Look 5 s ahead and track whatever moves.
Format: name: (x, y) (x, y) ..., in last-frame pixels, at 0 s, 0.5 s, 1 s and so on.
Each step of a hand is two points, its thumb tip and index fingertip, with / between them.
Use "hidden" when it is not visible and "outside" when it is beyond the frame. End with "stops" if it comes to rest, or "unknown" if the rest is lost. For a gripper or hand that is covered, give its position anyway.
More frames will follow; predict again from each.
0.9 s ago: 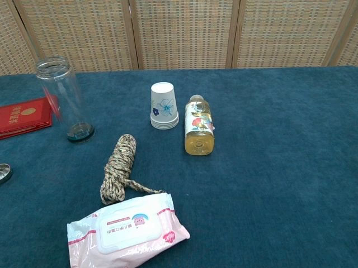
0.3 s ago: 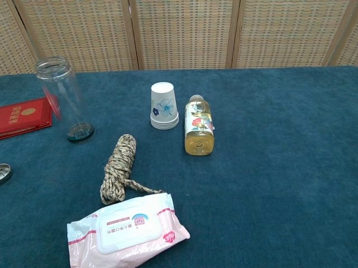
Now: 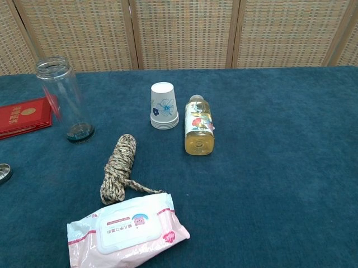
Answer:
black robot hand: outside outside outside outside outside (0, 165)/(0, 157) (0, 167)/(0, 159) (0, 169)/(0, 162) (0, 169)/(0, 164) stops

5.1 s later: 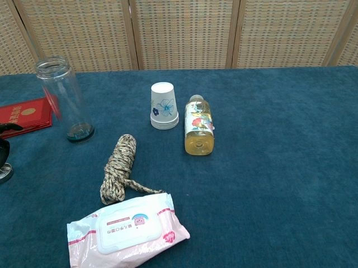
round metal tea strainer: (1, 173) (1, 169) (0, 152) (1, 113) (10, 61) (39, 44) (57, 52) (52, 59) (50, 64) (53, 68) (53, 68)
black robot hand: (0, 170)/(0, 166) (0, 164)/(0, 161) (0, 147)/(0, 143) (0, 105)/(0, 101) (6, 51)/(6, 48) (34, 34)/(37, 30) (53, 42)/(56, 39) (48, 50)/(51, 47) (47, 54)/(50, 52) (46, 52)/(67, 39) (45, 41)/(68, 15)

